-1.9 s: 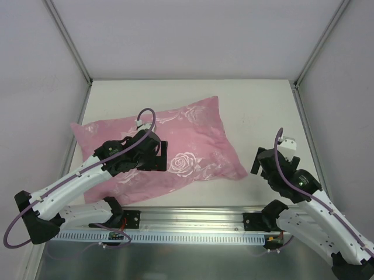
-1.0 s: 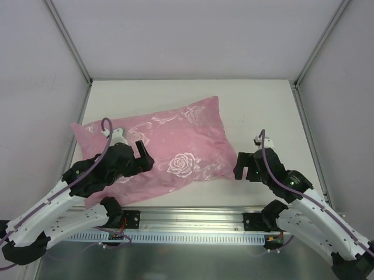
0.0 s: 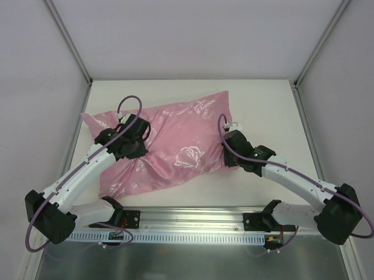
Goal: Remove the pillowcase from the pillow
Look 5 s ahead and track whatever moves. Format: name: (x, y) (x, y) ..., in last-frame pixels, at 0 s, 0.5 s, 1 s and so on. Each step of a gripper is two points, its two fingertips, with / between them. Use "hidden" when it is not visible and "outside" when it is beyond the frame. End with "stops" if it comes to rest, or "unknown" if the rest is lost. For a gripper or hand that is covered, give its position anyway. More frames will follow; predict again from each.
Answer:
pink rose-patterned pillowcase: (165, 145) (186, 149) (202, 146) (206, 146) (207, 145) (203, 142) (193, 144) (188, 144) (188, 174) (178, 167) (175, 161)
robot's left gripper: (141, 153)/(142, 153) (155, 143)/(156, 143) (160, 138)/(182, 139) (127, 175)/(148, 169) (145, 177)/(147, 177) (122, 150)/(122, 150) (110, 156)/(111, 155) (111, 152)/(111, 152) (77, 123)/(78, 123) (102, 113)/(103, 112) (117, 113)/(137, 105)
robot's right gripper: (226, 158)/(226, 158) (255, 159)/(256, 159) (271, 167)/(271, 167) (272, 164)/(272, 164) (266, 163)/(269, 164) (249, 166)/(270, 172) (250, 173)/(270, 179) (252, 178)/(253, 178) (305, 137)/(306, 137) (272, 136)/(276, 137) (250, 128)/(273, 132)

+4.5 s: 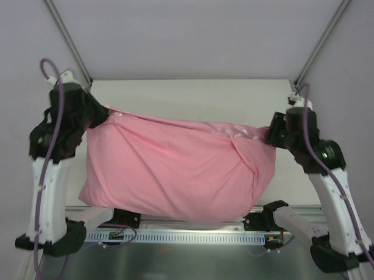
pink rose-patterned pillowcase: (177, 167) (174, 160) (172, 154) (171, 150) (154, 152) (160, 153) (161, 153) (158, 156) (159, 157) stops
white pillow: hidden hidden (171, 150) (171, 150) (156, 152) (162, 153) (163, 153) (161, 156) (162, 157) stops
robot's left gripper: (106, 110)/(107, 109) (118, 113)/(139, 105) (168, 136)/(188, 136) (173, 147)/(174, 147) (149, 145)/(150, 145) (186, 137)/(206, 142) (197, 149)/(199, 149) (188, 153)/(189, 153) (187, 159)/(188, 159) (180, 163)/(180, 163) (181, 159)/(185, 159)
robot's right gripper: (267, 133)/(276, 135) (250, 128)/(273, 132) (231, 140)/(251, 142) (236, 139)/(236, 139) (234, 156)/(234, 156) (240, 162)/(240, 162) (244, 163)/(244, 164) (227, 152)/(245, 151) (227, 139)/(229, 139) (240, 130)/(240, 130) (236, 146)/(236, 147)

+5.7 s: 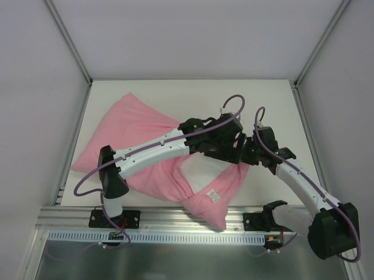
pink rose-patterned pillowcase: (158, 160) (158, 160) (158, 160) (158, 160) (158, 159) (158, 157) (158, 158) (157, 159) (155, 161) (152, 159) (150, 146)
white pillow: (162, 160) (162, 160) (162, 160) (162, 160) (162, 159) (162, 157) (162, 157) (161, 159) (158, 160) (155, 157) (154, 144)
robot's left gripper: (220, 157)/(239, 161) (211, 158)/(233, 162) (216, 161)/(216, 161) (212, 158)/(216, 158) (210, 157)/(232, 159) (218, 161)/(219, 162) (218, 164)/(219, 164) (215, 167)/(216, 167) (199, 166)/(200, 166) (202, 151)/(202, 151) (199, 139)/(200, 138)
robot's right gripper: (237, 158)/(237, 158) (241, 157)/(241, 157) (243, 160)/(243, 160) (243, 160)/(243, 160) (243, 160)/(243, 160) (243, 161)/(243, 161) (232, 153)/(247, 156) (244, 152)/(244, 152) (234, 153)/(234, 153) (227, 167)/(227, 167) (230, 167)/(246, 172)

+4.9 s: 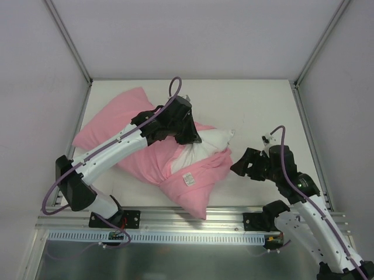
pink rose-patterned pillowcase: (152, 150) (149, 143) (148, 143) (148, 139) (147, 141) (145, 141) (143, 142) (140, 143) (137, 139) stops
white pillow: (155, 148) (153, 141) (152, 141) (152, 137) (151, 139) (151, 140) (149, 140) (148, 139) (146, 137) (145, 137) (147, 139)
robot's left gripper: (200, 140)/(201, 140) (201, 138)/(202, 138) (201, 137)/(202, 137) (199, 127)/(200, 127) (200, 131)/(200, 131) (198, 135)/(199, 135) (192, 125)/(192, 124) (179, 116)/(180, 115) (179, 119)/(179, 118) (180, 121)/(180, 121) (181, 124)/(181, 123)
robot's right gripper: (231, 167)/(244, 170) (226, 161)/(241, 166) (212, 165)/(215, 166) (222, 177)/(230, 178) (205, 151)/(222, 156) (207, 160)/(207, 160) (222, 179)/(222, 179) (216, 188)/(217, 188) (214, 183)/(214, 183) (215, 159)/(229, 160) (205, 152)/(215, 152)

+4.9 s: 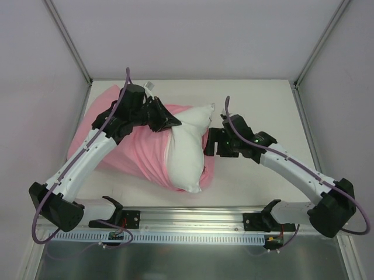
pink rose-patterned pillowcase: (135, 139) (139, 141) (138, 145) (139, 146) (149, 149) (156, 152) (157, 152) (164, 148) (193, 152) (196, 152) (190, 146)
white pillow: (146, 139) (152, 142) (156, 145) (159, 147) (164, 152) (168, 157) (170, 156) (198, 149) (213, 154) (216, 152) (214, 149)
robot's left gripper: (180, 123)/(181, 122) (180, 128)/(180, 128) (185, 123)/(186, 123) (191, 123)/(192, 122) (205, 140)/(217, 133) (182, 128)/(201, 125) (178, 154)/(179, 154) (146, 132)/(146, 131) (133, 144)/(153, 136) (137, 170)/(155, 163) (133, 147)/(134, 147)
robot's right gripper: (204, 152)/(221, 153) (216, 142)/(216, 142) (200, 146)/(200, 146) (221, 137)/(233, 145) (227, 143)/(240, 150) (229, 147)/(243, 154) (216, 158)/(223, 161) (256, 134)/(256, 134) (272, 143)/(272, 143) (272, 138)/(272, 138) (275, 131)/(276, 132)

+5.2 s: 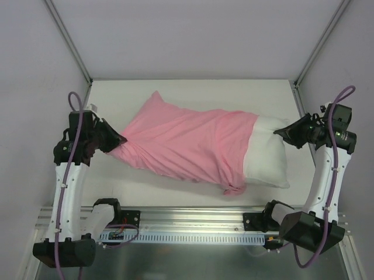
pink rose-patterned pillowcase: (188, 145) (203, 152) (196, 152) (196, 157) (198, 167) (197, 167) (196, 168) (196, 168) (196, 167) (193, 164) (186, 160)
white pillow: (213, 148) (231, 149) (222, 154) (223, 157) (225, 162) (225, 162) (226, 162) (227, 162) (228, 161) (233, 159) (234, 157)
robot's left gripper: (123, 140)/(123, 140) (109, 151)/(110, 150) (129, 141)/(147, 131) (165, 141)/(166, 141) (149, 166)/(166, 161) (133, 138)/(150, 126) (142, 138)/(144, 137) (143, 134)/(143, 134) (143, 132)/(143, 132) (104, 131)/(104, 130) (91, 124)/(92, 123)
robot's right gripper: (277, 133)/(278, 133) (287, 131)/(287, 131) (283, 120)/(299, 137) (248, 140)/(257, 143) (245, 137)/(248, 138) (240, 136)/(257, 141) (246, 141)/(266, 146) (270, 120)/(289, 132) (270, 130)/(271, 131) (301, 130)/(301, 130) (297, 134)/(298, 134)

